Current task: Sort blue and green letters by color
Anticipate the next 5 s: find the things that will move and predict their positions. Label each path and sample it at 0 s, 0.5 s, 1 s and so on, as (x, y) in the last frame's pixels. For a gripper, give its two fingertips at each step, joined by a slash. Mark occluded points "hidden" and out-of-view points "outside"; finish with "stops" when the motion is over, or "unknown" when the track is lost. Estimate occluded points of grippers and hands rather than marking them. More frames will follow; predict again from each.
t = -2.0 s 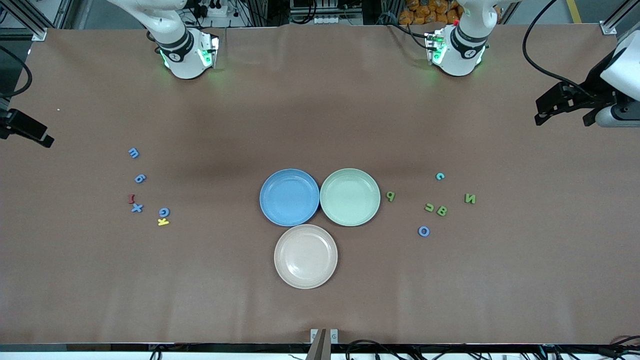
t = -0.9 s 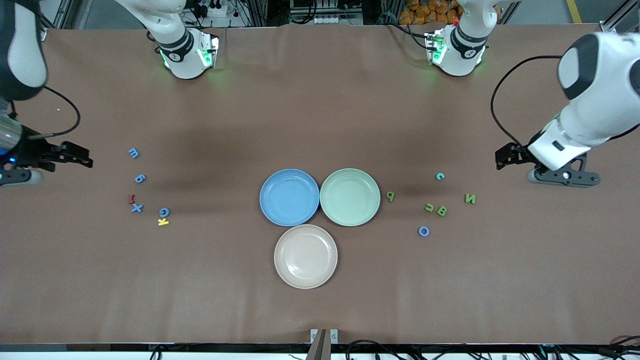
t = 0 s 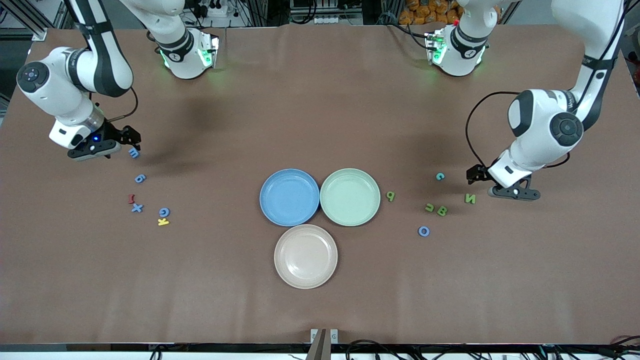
green letter N: (470, 199) (470, 199) (470, 199) (470, 199) (470, 199) (470, 199) (452, 200) (399, 198) (359, 197) stops
robot's left gripper: (470, 182)/(498, 185) (466, 188)/(491, 193) (466, 193)/(488, 197) (465, 196)/(485, 201) (463, 197)/(480, 201) (468, 200)/(477, 202) (448, 202)/(458, 203) (399, 201)/(409, 201) (356, 197)/(367, 196) (367, 203)/(394, 201) (401, 194)/(426, 200)
robot's right gripper: (111, 156)/(138, 149) (121, 158)/(144, 147) (122, 161)/(144, 147) (118, 159)/(139, 145) (123, 160)/(142, 147) stops

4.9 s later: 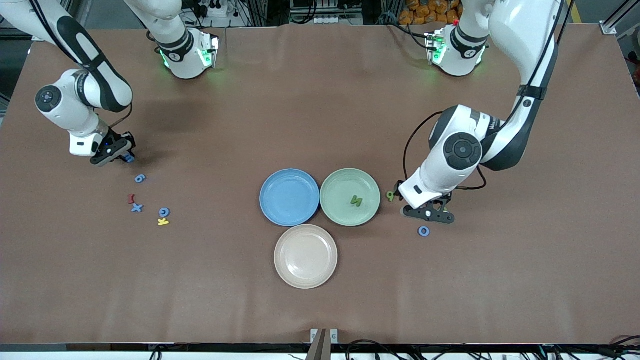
green letter P: (390, 196) (390, 196) (390, 196) (390, 196) hidden hidden hidden hidden hidden hidden (366, 191)
blue letter E: (129, 157) (130, 160) (130, 168) (151, 184) (206, 202) (248, 201) (287, 198) stops
robot's left gripper: (399, 198)/(427, 203) (393, 188)/(414, 195) (390, 184)/(408, 190) (384, 185)/(402, 192) (384, 188)/(400, 194) (384, 193)/(397, 197) (389, 198)/(396, 201) (398, 200)/(406, 202) (371, 191)/(380, 192) (360, 192)/(384, 195) (403, 198)/(431, 205)
robot's right gripper: (125, 159)/(133, 154) (126, 160)/(132, 156) (127, 169)/(134, 166) (148, 184)/(155, 182) (203, 200)/(211, 198) (253, 204)/(261, 201) (274, 199)/(281, 195) (273, 202)/(294, 192) (208, 220)/(237, 213) (123, 225)/(152, 227) (98, 202)/(122, 212)

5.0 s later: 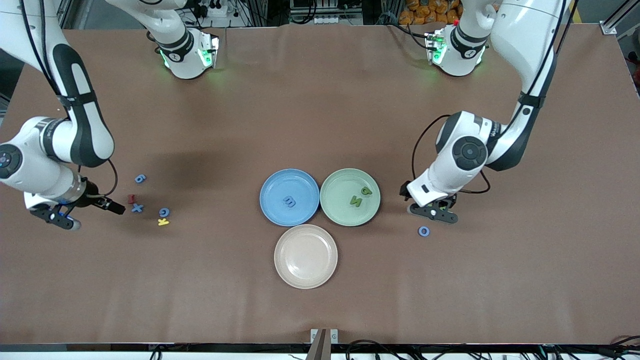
small blue letter g: (140, 179) (140, 179) (140, 179) (140, 179) (140, 179) hidden hidden hidden hidden hidden (287, 201)
robot's left gripper: (406, 198)/(433, 205) (409, 199)/(432, 206) (414, 204)/(436, 210) (412, 206)/(431, 211) (418, 209)/(431, 212) (422, 209)/(430, 212) (423, 209)/(431, 211) (415, 210)/(422, 212) (391, 208)/(398, 209) (372, 207)/(380, 207) (352, 202)/(367, 201)
robot's right gripper: (99, 200)/(122, 210) (111, 184)/(127, 201) (123, 175)/(137, 192) (132, 172)/(144, 186) (138, 178)/(142, 183) (147, 184)/(152, 187) (183, 193)/(190, 195) (236, 192)/(244, 192) (273, 197)/(281, 196) (270, 199)/(291, 196) (213, 214)/(240, 207)

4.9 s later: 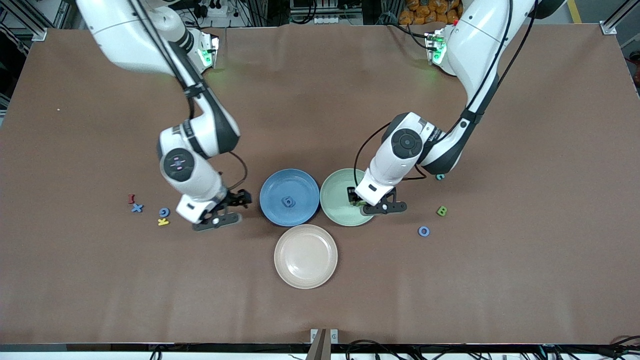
green letter B: (441, 211) (441, 211) hidden (441, 211) (441, 211) (441, 211) hidden hidden hidden hidden (358, 192)
robot's left gripper: (354, 203)/(367, 202) (353, 204)/(380, 202) (415, 211)/(443, 214) (432, 210)/(459, 219) (439, 215)/(465, 226) (432, 208)/(456, 218) (436, 210)/(448, 215) (436, 211)/(443, 214) (400, 206)/(408, 207) (359, 188)/(367, 187) (352, 194)/(373, 191)
robot's right gripper: (219, 212)/(246, 205) (161, 228)/(188, 218) (104, 224)/(133, 223) (105, 213)/(121, 233) (111, 213)/(108, 240) (128, 208)/(120, 233) (138, 199)/(132, 224) (139, 196)/(134, 220) (138, 202)/(134, 216) (137, 207)/(134, 216) (136, 208)/(135, 216)

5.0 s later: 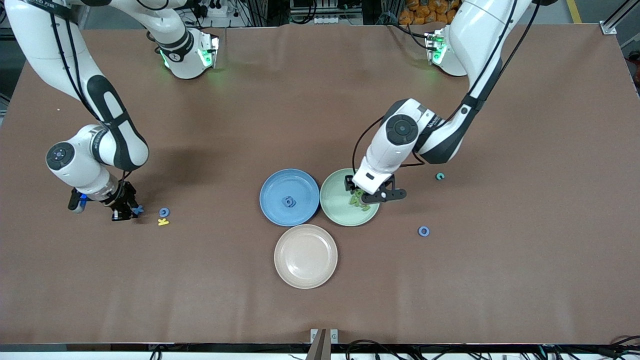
blue letter X: (137, 210) (137, 210) (139, 211) hidden hidden hidden (296, 191) stops
robot's left gripper: (352, 192)/(370, 189) (382, 208)/(412, 204) (436, 215)/(470, 210) (505, 195)/(542, 191) (524, 176)/(563, 170) (537, 171)/(576, 164) (529, 164)/(569, 158) (521, 157)/(561, 153) stops
robot's right gripper: (136, 208)/(135, 216) (135, 208)/(136, 217) (137, 210)/(138, 218) (135, 214)/(137, 222) (156, 220)/(160, 227) (229, 212)/(236, 217) (283, 194)/(292, 197) (286, 193)/(299, 196) (259, 199)/(284, 205) (191, 217)/(218, 219) (142, 218)/(169, 218)

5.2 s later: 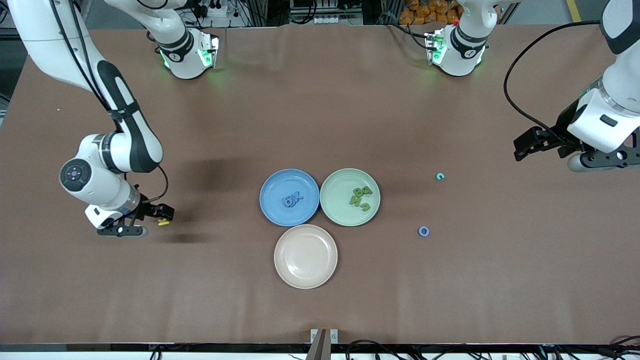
round blue letter G: hidden (164, 212) (164, 212) hidden hidden hidden hidden hidden hidden hidden (275, 195)
robot's left gripper: (517, 158)/(557, 155) (518, 158)/(558, 155) (520, 159)/(560, 155) (521, 159)/(561, 155) (526, 158)/(566, 154) (536, 153)/(577, 149) stops
robot's right gripper: (144, 217)/(171, 217) (151, 214)/(176, 213) (150, 214)/(174, 214) (158, 216)/(169, 216) (159, 215)/(168, 215) (158, 212)/(168, 212) (198, 212)/(208, 213) (253, 199)/(263, 199) (265, 196)/(283, 197) (219, 212)/(244, 214) (142, 214)/(170, 217)

